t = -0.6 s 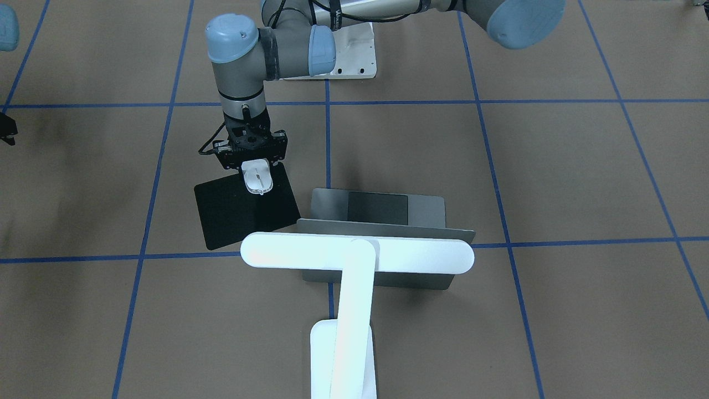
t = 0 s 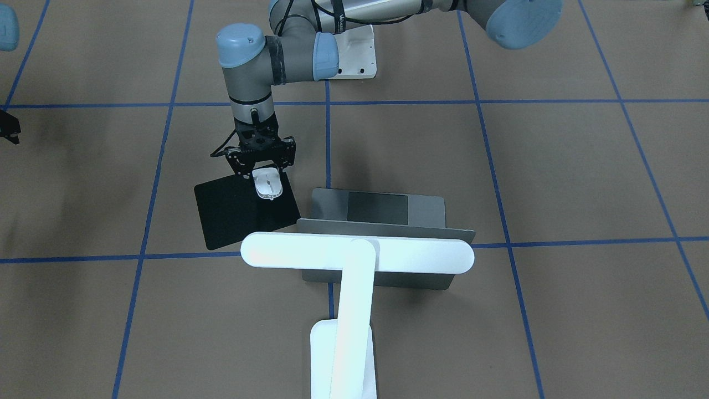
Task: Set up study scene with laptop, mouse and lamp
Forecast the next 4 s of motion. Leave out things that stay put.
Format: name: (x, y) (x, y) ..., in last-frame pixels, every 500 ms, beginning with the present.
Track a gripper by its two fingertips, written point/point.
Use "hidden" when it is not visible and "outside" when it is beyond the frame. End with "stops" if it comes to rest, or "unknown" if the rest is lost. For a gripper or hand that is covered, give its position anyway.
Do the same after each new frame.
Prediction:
robot's left gripper: (280, 181)/(255, 185) (287, 176)/(247, 181) (325, 136)/(282, 138) (416, 107)/(370, 107) (527, 121)/(478, 121) (652, 130)/(598, 130) outside outside outside
robot's right gripper: (14, 139)/outside (15, 140)/outside (4, 144)/outside outside outside outside outside outside outside

